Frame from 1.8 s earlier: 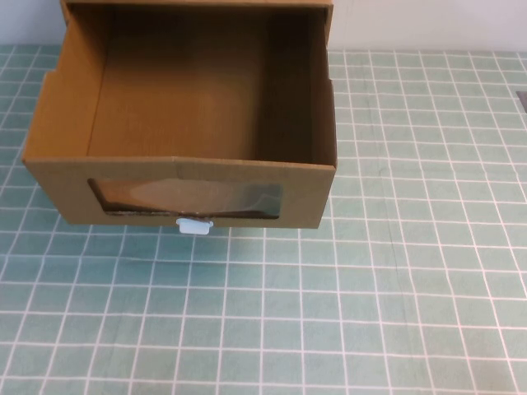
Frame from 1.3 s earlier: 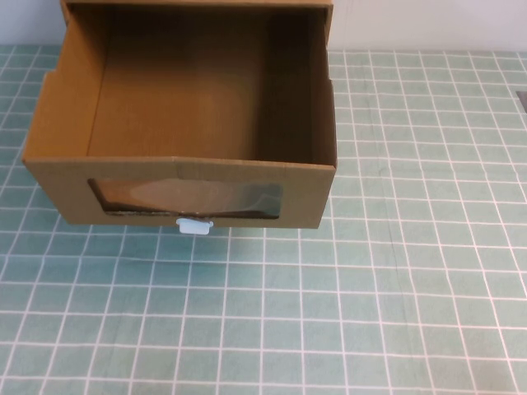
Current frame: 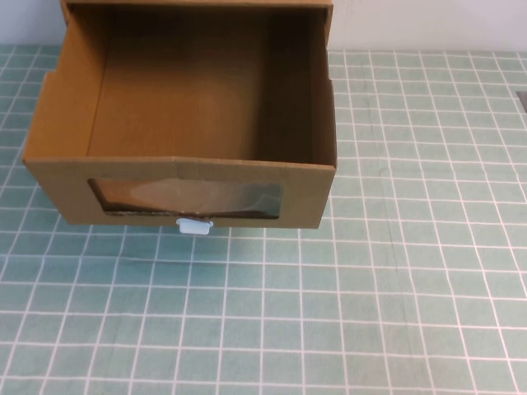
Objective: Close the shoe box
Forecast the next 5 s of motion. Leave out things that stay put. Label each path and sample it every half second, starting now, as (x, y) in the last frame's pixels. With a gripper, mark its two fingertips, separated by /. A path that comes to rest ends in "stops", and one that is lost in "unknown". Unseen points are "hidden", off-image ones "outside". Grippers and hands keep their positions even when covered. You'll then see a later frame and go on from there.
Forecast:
right gripper: outside outside outside outside outside (457, 157)/(455, 151) (292, 222)/(290, 215) (214, 278)/(213, 271) (200, 291)/(202, 285) (178, 274)/(182, 268) (171, 279)/(177, 275)

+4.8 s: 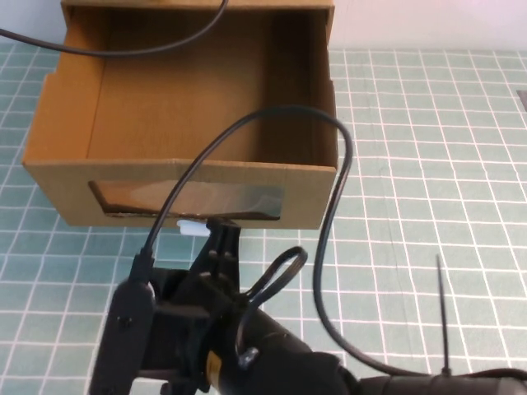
brown cardboard shoe box drawer: (185, 118) (185, 118) (186, 113) (193, 84) (201, 72) (201, 67) (200, 63) (199, 59) stops
right gripper: (158, 277)/(164, 272) (191, 281)/(197, 278) (175, 226)/(180, 223) (189, 160)/(194, 157) (200, 126)/(204, 122) (203, 116)/(207, 112) (219, 100)/(222, 95) (242, 79)/(245, 73) (307, 97)/(308, 91) (315, 159)/(311, 149) (446, 33)/(445, 15)

